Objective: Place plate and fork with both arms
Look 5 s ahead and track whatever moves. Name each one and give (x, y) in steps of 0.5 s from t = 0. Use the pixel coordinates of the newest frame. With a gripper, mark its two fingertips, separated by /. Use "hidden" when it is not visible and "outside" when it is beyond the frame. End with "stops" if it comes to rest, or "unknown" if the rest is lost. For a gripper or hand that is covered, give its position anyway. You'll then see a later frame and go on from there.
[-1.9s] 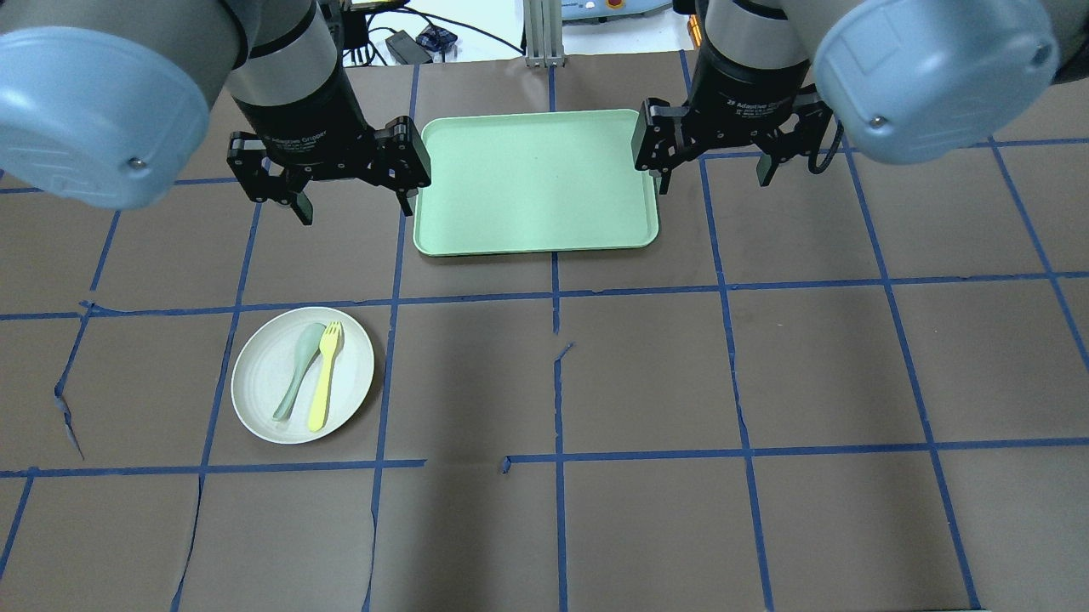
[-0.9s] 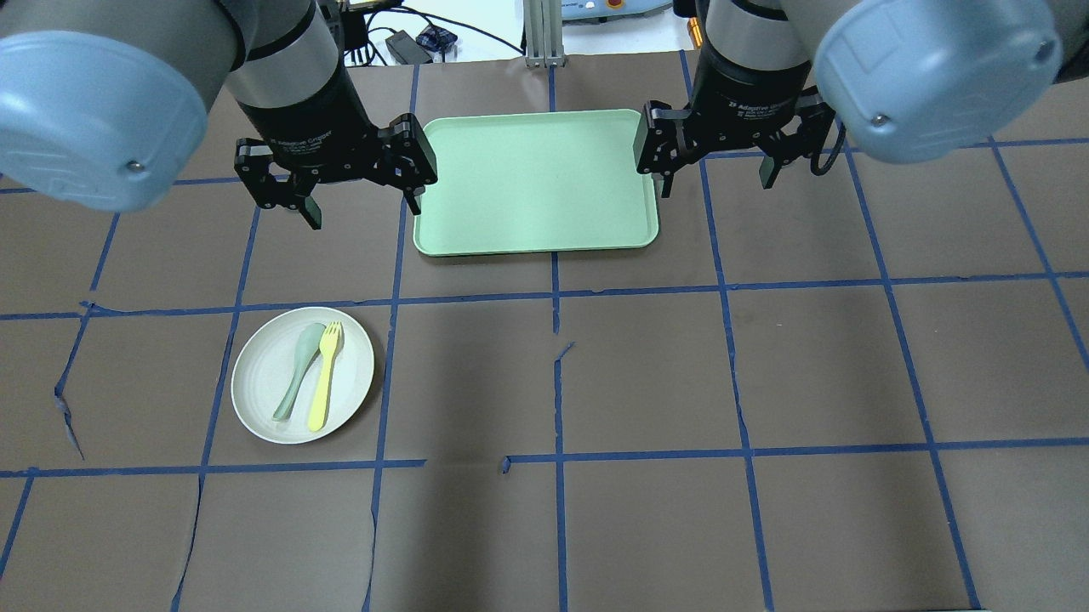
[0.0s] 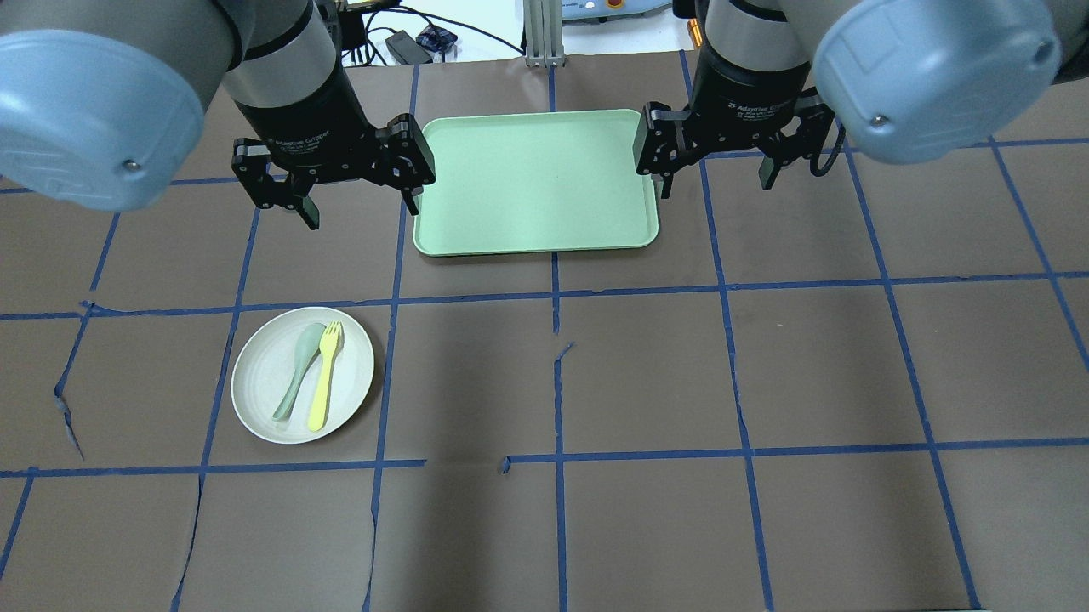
white round plate: (303, 374) (303, 374) (303, 374) (303, 374) (303, 374) (303, 374) (303, 374) (303, 374) (309, 368) (347, 316) (425, 218)
yellow plastic fork: (323, 376) (323, 376) (323, 376) (323, 376) (323, 376) (323, 376) (323, 376) (323, 376) (329, 370) (367, 318) (444, 221)
pale green spoon: (299, 371) (299, 371) (299, 371) (299, 371) (299, 371) (299, 371) (299, 371) (299, 371) (305, 365) (341, 315) (417, 223)
robot's left gripper: (320, 221)/(411, 206) (321, 221)/(411, 207) (321, 222)/(411, 207) (320, 222)/(411, 208) (314, 220)/(403, 207) (217, 239)/(295, 235) (183, 323)/(245, 321) (216, 372)/(268, 368) (244, 378)/(254, 378) (278, 327)/(281, 326) (361, 226)/(363, 225)

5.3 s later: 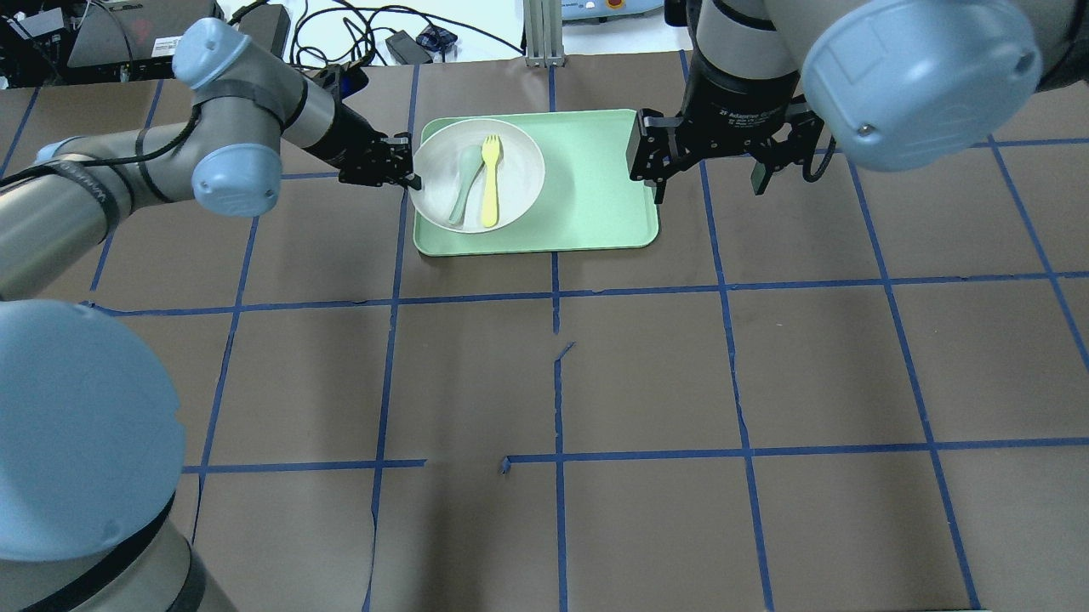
white round plate: (476, 175) (526, 181) stops
yellow plastic fork: (490, 180) (536, 186) stops
pale green spoon: (466, 182) (514, 186) stops
robot's left gripper: (414, 186)/(416, 185) (468, 186)/(470, 185) (434, 182)/(460, 176) (342, 174)/(402, 166) (279, 170)/(354, 160) (252, 229)/(338, 218) (252, 255)/(338, 245) stops
robot's right gripper: (661, 195)/(752, 187) (661, 193)/(752, 186) (661, 194)/(752, 187) (662, 197)/(752, 189) (662, 197)/(752, 189) (657, 188)/(746, 181) (596, 144)/(673, 139) (542, 138)/(602, 135) (522, 175)/(561, 173) (523, 198)/(551, 197) (526, 208)/(549, 206)

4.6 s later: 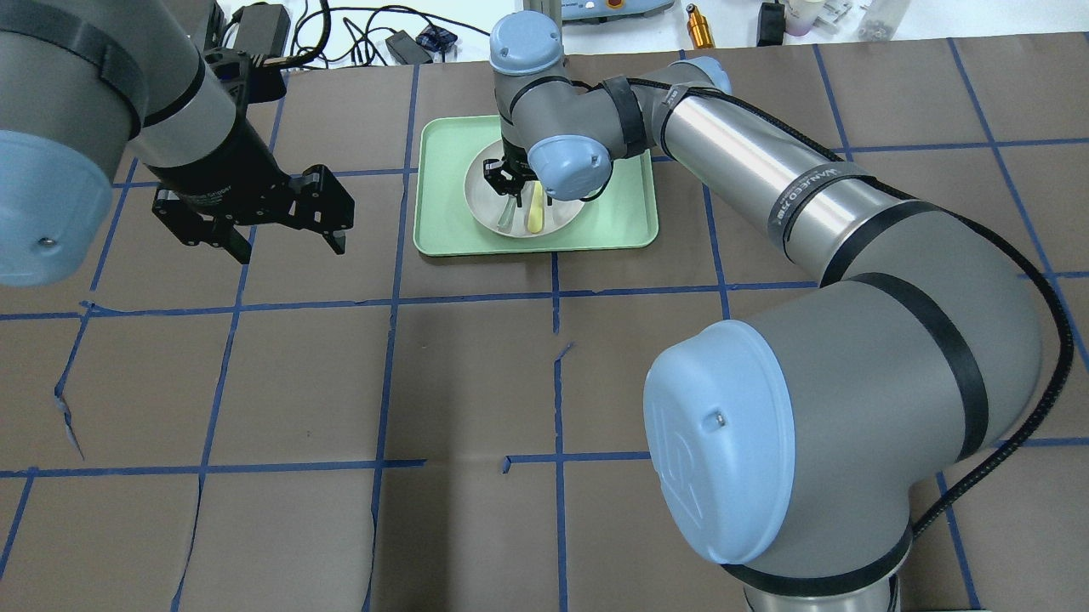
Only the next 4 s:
yellow plastic fork: (538, 190) (538, 190) (539, 182) (559, 173) (604, 163) (612, 184) stops
robot's right gripper: (523, 199)/(550, 198) (526, 209)/(549, 207) (532, 209)/(545, 208) (552, 171)/(566, 170) (598, 181)/(611, 179) (607, 203)/(621, 201) (607, 185)/(658, 179) (637, 165)/(716, 158) (660, 193)/(745, 185)

